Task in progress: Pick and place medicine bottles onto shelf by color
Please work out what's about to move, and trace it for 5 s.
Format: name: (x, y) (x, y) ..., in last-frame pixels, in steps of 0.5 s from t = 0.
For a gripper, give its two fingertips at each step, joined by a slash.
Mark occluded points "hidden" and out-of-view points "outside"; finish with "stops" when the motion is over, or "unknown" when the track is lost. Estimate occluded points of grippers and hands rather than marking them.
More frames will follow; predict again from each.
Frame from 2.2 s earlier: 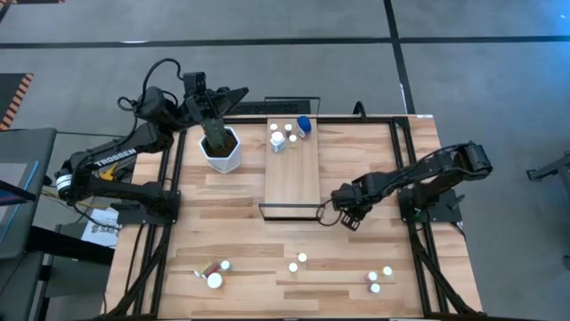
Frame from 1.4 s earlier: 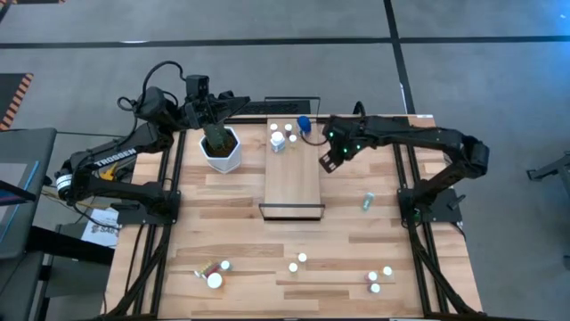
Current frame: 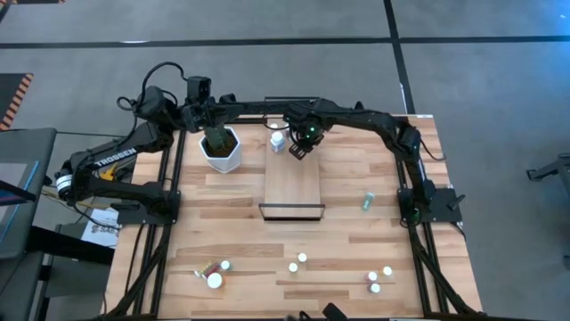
robot's left gripper: (248, 105)/(243, 107) (248, 107)/(243, 109) (248, 108)/(243, 110) (251, 113)/(246, 115) (267, 167)/(265, 167) (230, 240)/(235, 238) (212, 252)/(218, 255) (217, 264)/(222, 269) (220, 266)/(226, 269) (220, 262)/(227, 263) (218, 254)/(227, 254)
robot's right gripper: (307, 150)/(311, 145) (305, 147)/(310, 142) (304, 147)/(312, 139) (314, 145)/(321, 137) (332, 142)/(338, 131) (349, 157)/(355, 146) (355, 164)/(362, 155) (358, 169)/(365, 159) stops

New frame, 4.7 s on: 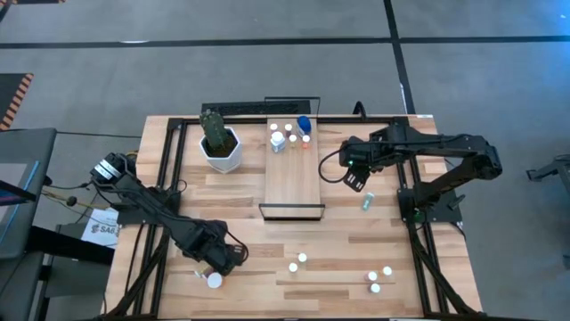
small teal bottle with white cap: hidden hidden hidden hidden hidden hidden hidden hidden (277, 176) (279, 160) hidden
robot's left gripper: (220, 256)/(227, 257) (219, 255)/(230, 255) (225, 261)/(235, 264) (221, 268)/(232, 270) (223, 267)/(230, 268) (227, 260)/(233, 262) (231, 216)/(237, 217) (249, 190)/(254, 189) (266, 178)/(271, 176) (274, 161)/(278, 161) (271, 164)/(276, 164)
robot's right gripper: (358, 169)/(365, 159) (358, 168)/(365, 159) (356, 168)/(363, 159) (355, 168)/(362, 159) (355, 169)/(362, 159) (358, 169)/(365, 159) (364, 162)/(370, 151) (375, 144)/(382, 134) (382, 136)/(389, 127) (388, 134)/(397, 125) (390, 135)/(398, 126)

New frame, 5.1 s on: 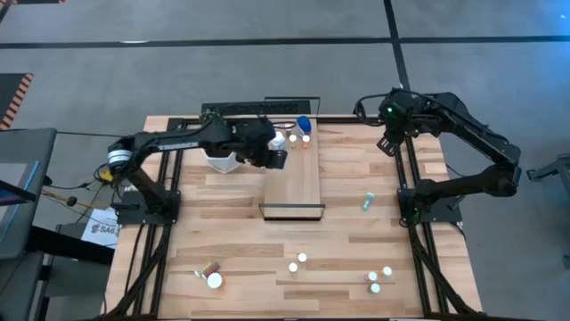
robot's left gripper: (273, 164)/(278, 165) (276, 161)/(280, 163) (270, 154)/(274, 158) (269, 156)/(273, 160) (270, 156)/(274, 160) (272, 162)/(276, 165) (271, 157)/(280, 164) (270, 151)/(279, 159) (272, 176)/(281, 185) (265, 222)/(271, 235) (249, 247)/(257, 261)
robot's right gripper: (390, 135)/(398, 126) (391, 134)/(399, 125) (390, 134)/(398, 124) (379, 125)/(388, 116) (373, 119)/(382, 110) stops

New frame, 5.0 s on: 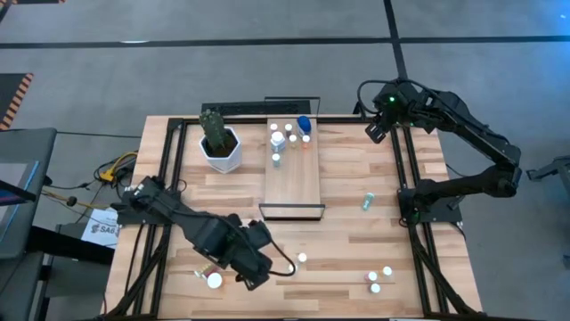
robot's left gripper: (249, 247)/(257, 261) (221, 253)/(232, 263) (208, 271)/(225, 280) (206, 276)/(222, 285) (211, 279)/(223, 286) (213, 270)/(224, 278) (227, 231)/(235, 241) (238, 186)/(246, 196) (260, 174)/(268, 183) (268, 171)/(275, 180) (269, 171)/(275, 180)
robot's right gripper: (372, 118)/(381, 110) (372, 118)/(381, 110) (372, 118)/(381, 110) (372, 118)/(381, 110) (372, 118)/(381, 110) (372, 118)/(381, 110) (372, 118)/(381, 110) (372, 118)/(381, 110) (372, 118)/(381, 110) (369, 120)/(377, 111) (354, 125)/(362, 116)

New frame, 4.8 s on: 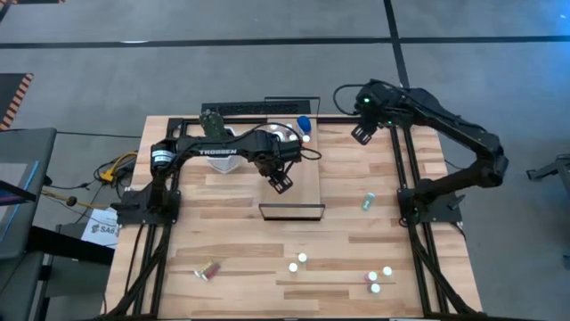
robot's left gripper: (269, 172)/(276, 180) (268, 171)/(275, 180) (266, 173)/(272, 182) (269, 171)/(275, 180) (270, 172)/(276, 181) (272, 169)/(279, 180) (269, 164)/(279, 177) (277, 160)/(286, 174) (270, 158)/(280, 173) (252, 164)/(263, 180) (252, 203)/(260, 222)
robot's right gripper: (362, 123)/(370, 114) (344, 130)/(351, 122) (347, 123)/(355, 114) (359, 121)/(366, 112) (366, 121)/(374, 112) (367, 122)/(375, 113) (367, 122)/(375, 113) (370, 132)/(377, 123) (342, 127)/(349, 118) (357, 136)/(364, 127) (367, 194)/(372, 185)

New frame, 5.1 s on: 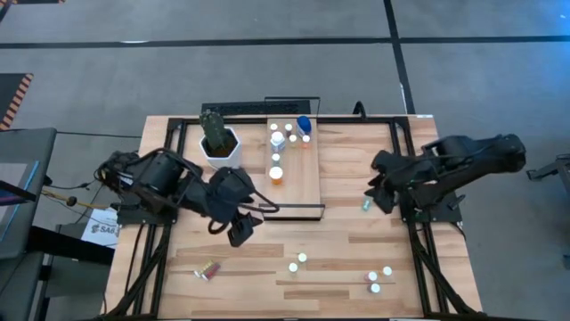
robot's left gripper: (254, 202)/(262, 221) (256, 223)/(264, 242) (235, 254)/(241, 278) (223, 273)/(230, 296) (223, 277)/(231, 300) (224, 273)/(233, 296) (226, 270)/(236, 291) (231, 264)/(241, 285) stops
robot's right gripper: (363, 195)/(368, 185) (349, 215)/(353, 206) (324, 250)/(327, 241) (316, 279)/(316, 267) (309, 282)/(305, 268) (304, 268)/(301, 255) (303, 266)/(302, 253) (304, 262)/(302, 248) (303, 262)/(301, 247) stops

